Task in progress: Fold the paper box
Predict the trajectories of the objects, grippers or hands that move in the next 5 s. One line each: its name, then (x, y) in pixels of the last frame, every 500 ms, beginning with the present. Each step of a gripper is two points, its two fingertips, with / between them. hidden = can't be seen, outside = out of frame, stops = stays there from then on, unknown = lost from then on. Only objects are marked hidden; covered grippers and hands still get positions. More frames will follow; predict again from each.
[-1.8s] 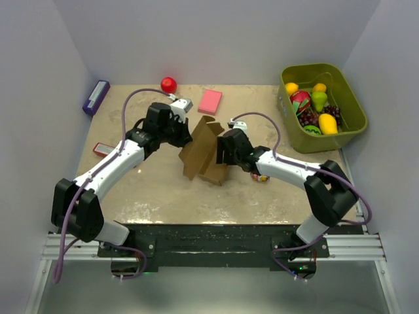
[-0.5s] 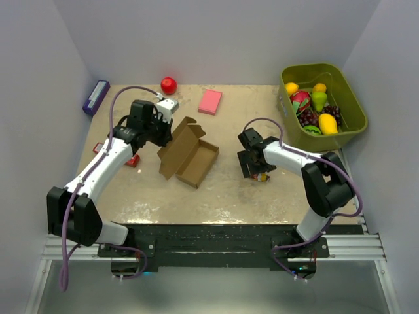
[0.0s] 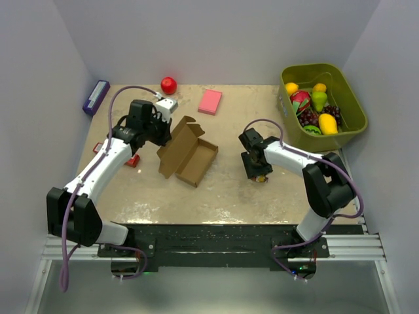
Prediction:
brown cardboard box: (187, 152) (191, 153) (194, 154) (196, 156) (196, 156) (199, 160) (202, 164) (204, 167) (205, 164) (207, 159) (208, 154)
small colorful toy figurine: (259, 177) hidden hidden hidden hidden (209, 173) (212, 177) (213, 180) (213, 179) (212, 174) (211, 171)
robot's left gripper: (171, 137)/(171, 137) (177, 139)/(177, 139) (180, 140)/(180, 140) (181, 141)/(181, 141) (181, 141)/(181, 141) (184, 143)/(184, 143) (187, 147)/(187, 147) (189, 147)/(189, 147) (177, 136)/(193, 148) (159, 131)/(177, 140) (163, 160)/(178, 163)
robot's right gripper: (253, 177)/(264, 174) (233, 163)/(243, 158) (201, 172)/(208, 163) (199, 170)/(206, 162) (201, 172)/(214, 159) (221, 140)/(238, 129) (218, 148)/(231, 136) (217, 146)/(218, 145) (225, 147)/(225, 147) (233, 142)/(233, 142) (234, 144)/(234, 144)

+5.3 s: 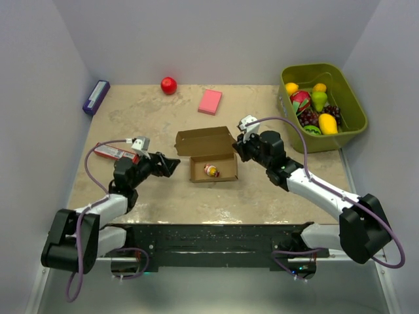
brown cardboard box: (208, 154) (208, 155) (207, 155) (209, 154) (211, 153) (211, 151) (211, 152) (213, 157) (216, 160) (219, 161) (220, 162)
small colorful toy figurine: (211, 171) (211, 171) (210, 172) (211, 171) (210, 169) (210, 166) (209, 166) (214, 165) (218, 164) (221, 166) (221, 167)
robot's left gripper: (164, 155)/(179, 159) (170, 140)/(182, 145) (177, 144)/(185, 147) (187, 148)/(187, 148) (191, 145)/(191, 145) (191, 141)/(191, 141) (193, 143)/(193, 143) (194, 148)/(194, 148) (196, 152)/(196, 152) stops
robot's right gripper: (234, 144)/(234, 144) (233, 145)/(233, 145) (232, 145)/(232, 145) (234, 144)/(234, 144) (236, 145)/(236, 145) (234, 140)/(234, 140) (235, 146)/(235, 146) (234, 152)/(235, 152) (231, 161)/(239, 161) (234, 157)/(255, 158) (238, 158)/(253, 156)

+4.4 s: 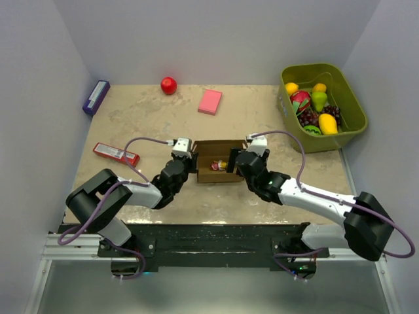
brown cardboard box: (219, 161) (220, 162) (221, 161) (220, 154) (218, 151) (216, 156) (216, 162) (218, 162) (216, 164) stops
small colorful toy figurine: (221, 166) (221, 167) (221, 167) (221, 160) (217, 161) (214, 166) (216, 166) (216, 167) (214, 169) stops
robot's left gripper: (197, 152)/(197, 152) (198, 153)/(198, 153) (198, 153)/(198, 153) (199, 146)/(199, 146) (199, 141)/(199, 141) (199, 145)/(199, 145) (198, 155)/(198, 155) (198, 157)/(198, 157) (187, 165)/(197, 167) (176, 167)/(196, 172) (179, 176)/(198, 185)
robot's right gripper: (232, 159)/(252, 160) (238, 158)/(253, 156) (243, 156)/(245, 155) (242, 148)/(242, 148) (238, 150)/(238, 150) (237, 153)/(237, 153) (233, 159)/(239, 159) (229, 170)/(249, 166) (221, 156)/(242, 153) (203, 144)/(224, 141) (203, 146)/(222, 143)

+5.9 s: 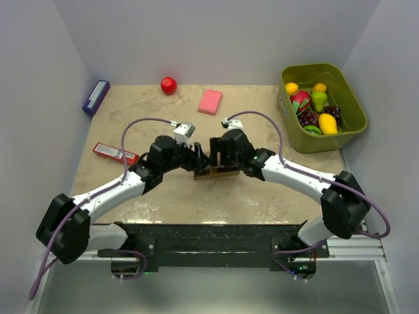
robot's left gripper: (200, 156)/(212, 160) (198, 165)/(209, 169) (193, 166)/(207, 169) (181, 162)/(198, 164) (181, 170)/(196, 171) (184, 169)/(196, 170) (177, 161)/(193, 162) (182, 144)/(198, 146) (185, 144)/(199, 147) (188, 157)/(201, 158) (194, 163)/(205, 161)
robot's right gripper: (210, 158)/(229, 155) (212, 163)/(230, 160) (211, 164)/(230, 162) (226, 148)/(246, 147) (230, 167)/(249, 166) (230, 167)/(246, 167) (230, 159)/(246, 159) (235, 162)/(241, 163) (240, 161)/(240, 161) stops

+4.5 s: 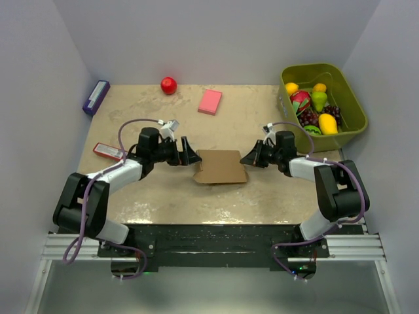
brown cardboard box: (221, 167) (222, 166) (223, 166) (221, 171) (215, 176) (214, 177) (214, 178) (213, 180) (215, 185) (215, 174) (215, 165)
robot's left gripper: (188, 158)/(201, 159) (195, 163)/(206, 161) (205, 165)/(211, 163) (205, 168)/(209, 164) (199, 181)/(200, 171) (198, 182)/(199, 172) (197, 183)/(197, 173) (195, 184)/(196, 171) (185, 166)/(188, 158) (159, 154)/(170, 149) (141, 137)/(159, 139)
robot's right gripper: (242, 161)/(242, 161) (243, 161)/(243, 161) (245, 161)/(245, 161) (223, 164)/(241, 155) (207, 193)/(223, 174) (205, 192)/(219, 173) (208, 187)/(216, 173) (207, 188)/(213, 175) (214, 192)/(219, 180) (221, 178)/(228, 166) (209, 173)/(215, 159)

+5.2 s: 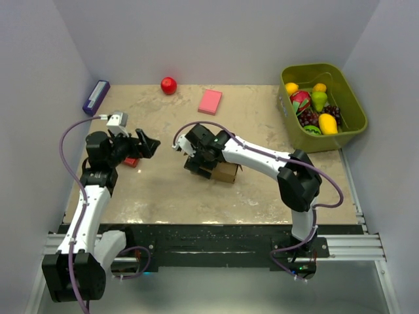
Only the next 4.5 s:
robot's left gripper: (140, 140)/(159, 141) (164, 140)/(182, 148) (180, 143)/(195, 154) (183, 144)/(195, 153) (188, 147)/(193, 151) (192, 150)/(192, 150) (191, 149)/(191, 149) (194, 151)/(194, 151) stops
robot's right gripper: (206, 172)/(214, 154) (213, 148)/(232, 133) (236, 175)/(255, 168) (235, 170)/(248, 167) (237, 167)/(245, 165) (239, 165)/(240, 165) (239, 159)/(239, 159) (241, 153)/(241, 153) stops

